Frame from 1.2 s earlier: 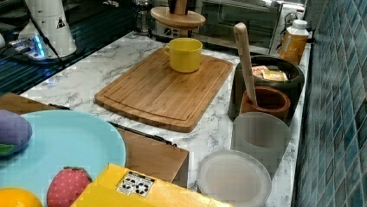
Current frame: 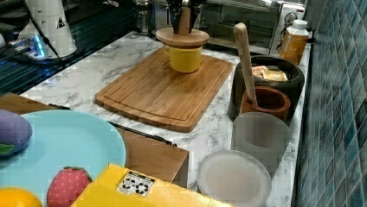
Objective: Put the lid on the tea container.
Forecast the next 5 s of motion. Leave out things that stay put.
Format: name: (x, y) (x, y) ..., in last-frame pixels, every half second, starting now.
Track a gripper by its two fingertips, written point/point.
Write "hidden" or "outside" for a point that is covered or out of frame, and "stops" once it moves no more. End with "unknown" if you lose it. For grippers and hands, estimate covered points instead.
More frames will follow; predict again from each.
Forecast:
round wooden lid with handle: (183, 34) (187, 34) (196, 32) (213, 26) (230, 26) (244, 34) (259, 42) (268, 49) (270, 53) (272, 57) (272, 58)
black robot gripper: (175, 31)/(191, 30) (179, 32)/(194, 31) (188, 29)/(203, 29) (205, 23)/(221, 21) (221, 22)/(237, 20) (236, 31)/(252, 28) (250, 39)/(267, 36) (258, 46)/(275, 43) (259, 50)/(278, 47) (261, 42)/(289, 37) (258, 39)/(288, 34)

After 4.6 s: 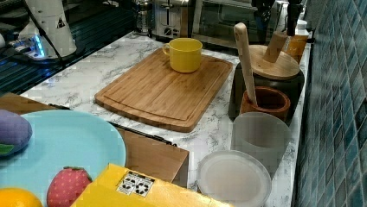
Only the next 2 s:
black robot gripper: (261, 40)/(291, 35) (257, 38)/(288, 33) (253, 36)/(285, 32) stops

